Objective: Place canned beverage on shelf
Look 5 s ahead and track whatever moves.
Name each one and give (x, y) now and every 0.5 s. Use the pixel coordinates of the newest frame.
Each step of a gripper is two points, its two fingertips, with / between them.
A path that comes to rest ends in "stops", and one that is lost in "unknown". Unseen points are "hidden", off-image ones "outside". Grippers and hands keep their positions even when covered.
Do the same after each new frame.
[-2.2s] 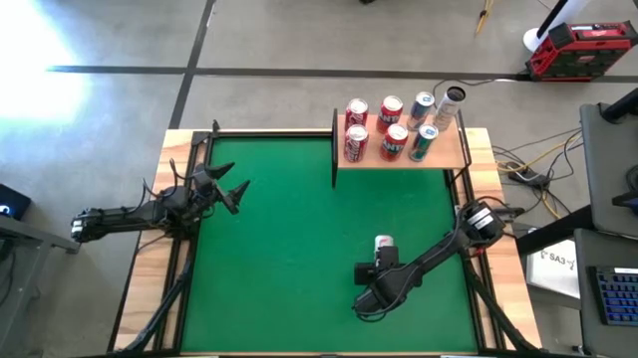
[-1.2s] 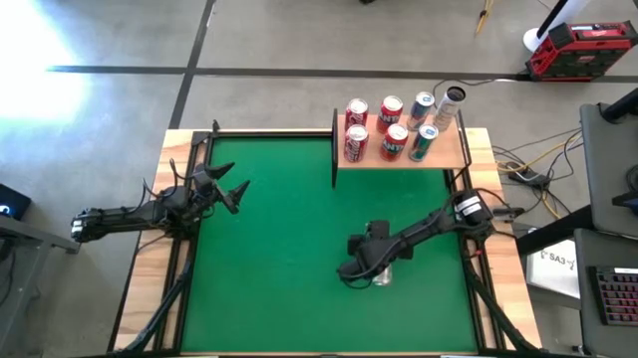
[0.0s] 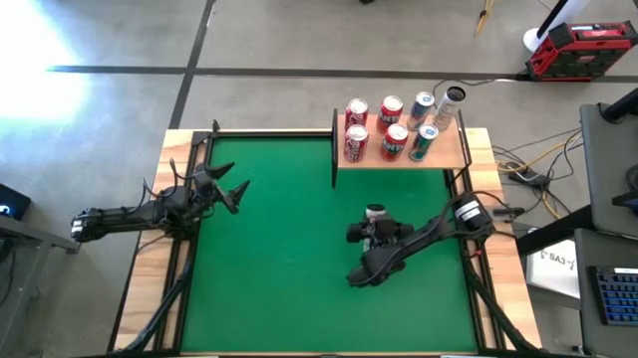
slim silver can: (373, 231) (367, 223) (363, 225) (359, 227) (358, 230) (354, 224) (350, 221) (342, 213) (339, 209) stops
robot's right gripper: (365, 215)/(383, 215) (358, 209)/(374, 207) (349, 204)/(364, 199) (343, 209)/(359, 204) (346, 221)/(363, 215) (341, 211)/(357, 205) (340, 213)/(356, 207) (339, 217)/(357, 210) (340, 217)/(358, 209) (339, 215)/(361, 212) (328, 221)/(351, 216)

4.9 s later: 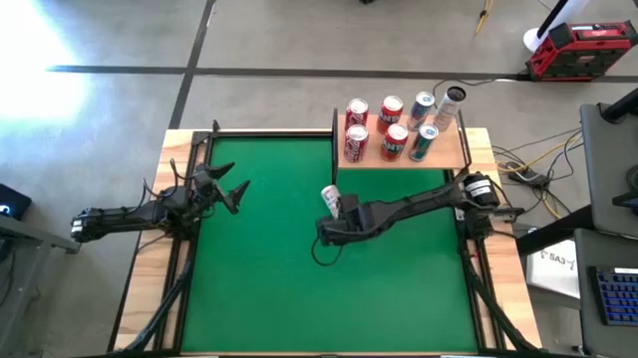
robot's right gripper: (328, 221)/(351, 217) (328, 209)/(349, 201) (324, 205)/(344, 195) (322, 204)/(341, 193) (325, 202)/(337, 196) (323, 198)/(340, 194) (326, 210)/(344, 204) (324, 218)/(341, 211) (323, 221)/(340, 213) (319, 222)/(341, 212) (318, 222)/(342, 214)

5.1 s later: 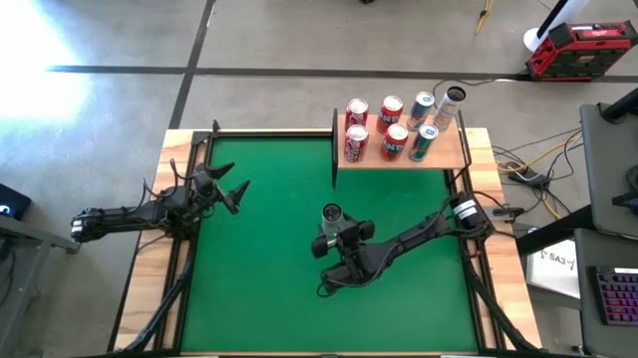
slim silver can: (332, 220) (332, 220) (332, 220) (332, 220) (332, 220) (339, 219) (359, 214) (387, 203) (409, 193) (422, 188) (429, 188)
robot's right gripper: (318, 222)/(342, 214) (318, 228)/(342, 220) (323, 228)/(349, 223) (321, 219)/(347, 215) (319, 216)/(344, 212) (324, 215)/(340, 213) (344, 211)/(361, 210) (377, 196)/(394, 199) (405, 182)/(422, 188) (414, 182)/(432, 187) (424, 187)/(441, 194)

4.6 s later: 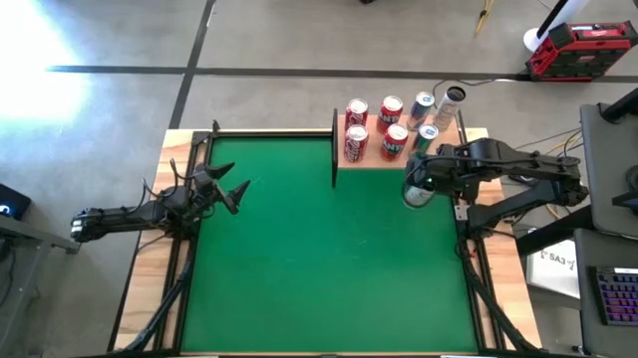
slim silver can: (424, 188) (431, 188) (423, 193) (421, 195) (420, 196) (420, 196) (420, 196) (421, 197) (422, 198) (420, 201) (414, 207)
robot's right gripper: (415, 182)/(433, 187) (425, 185)/(442, 193) (419, 187)/(433, 198) (414, 189)/(428, 200) (412, 184)/(432, 194) (407, 183)/(433, 191) (405, 196)/(430, 204) (406, 197)/(430, 206) (412, 198)/(425, 203) (416, 201)/(428, 205) (421, 202)/(427, 204)

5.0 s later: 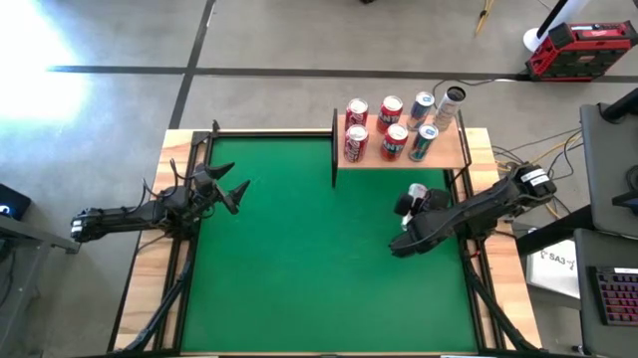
slim silver can: (414, 207) (414, 207) (414, 208) (415, 208) (415, 208) (414, 207) (412, 206) (411, 205) (420, 203) (430, 200) (425, 200)
robot's right gripper: (421, 202)/(427, 204) (413, 206)/(430, 211) (407, 202)/(430, 211) (404, 200)/(426, 209) (402, 199)/(424, 206) (398, 203)/(420, 210) (401, 203)/(414, 208) (398, 201)/(410, 206) (410, 199)/(423, 203) (420, 194)/(434, 198) (419, 198)/(434, 201)

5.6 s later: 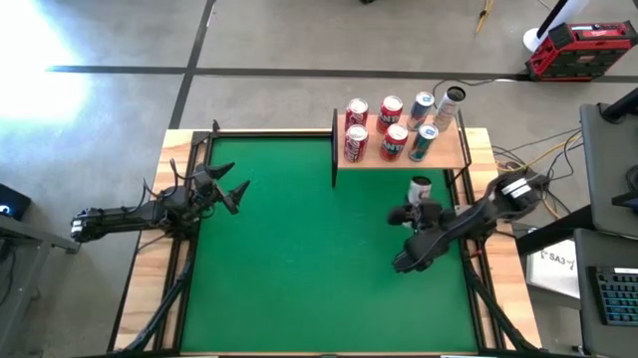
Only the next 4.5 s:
slim silver can: (416, 202) (404, 203) (393, 203) (376, 203) (363, 206) (363, 206) (363, 206) (363, 207) (363, 211) (363, 213)
robot's right gripper: (406, 197)/(421, 198) (393, 199)/(408, 199) (381, 198)/(396, 196) (365, 197)/(380, 194) (351, 202)/(366, 198) stops

